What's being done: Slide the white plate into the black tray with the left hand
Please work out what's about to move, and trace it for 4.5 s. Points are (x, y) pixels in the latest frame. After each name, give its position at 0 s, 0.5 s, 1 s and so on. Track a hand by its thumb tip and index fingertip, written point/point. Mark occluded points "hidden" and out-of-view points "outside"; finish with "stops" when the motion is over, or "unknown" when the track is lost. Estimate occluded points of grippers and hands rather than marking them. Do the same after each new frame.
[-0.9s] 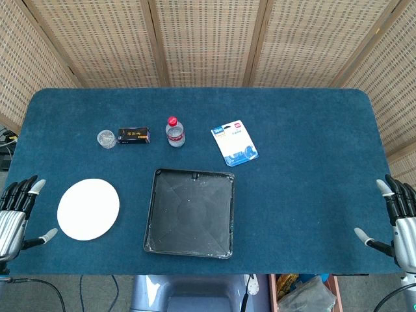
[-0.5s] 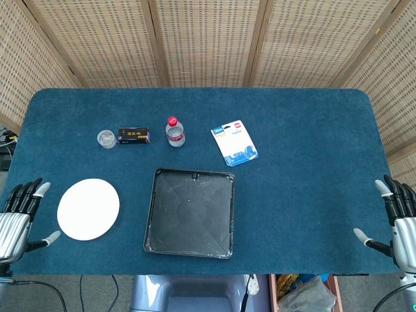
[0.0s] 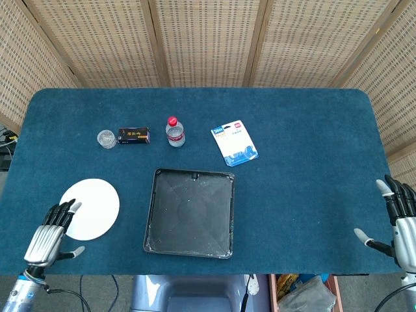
white round plate: (88, 209) (88, 209) (89, 207) (89, 204) (84, 195) (105, 172) (180, 202) (191, 210) (189, 214) (185, 216)
left robot hand: (84, 248)/(81, 203) (90, 247)/(89, 218) (88, 241)/(87, 217) (85, 234)/(84, 218) (81, 216)/(79, 211) (96, 202)/(94, 194) (158, 227)/(162, 219) (171, 229)/(176, 224) (169, 237)/(193, 201) (148, 244)/(174, 208)
right robot hand: (355, 229)/(377, 181) (356, 229)/(378, 181) (356, 229)/(378, 181) (355, 230)/(376, 181) (353, 231)/(373, 181) (352, 230)/(371, 181) (350, 228)/(368, 180) (348, 228)/(365, 179) stops

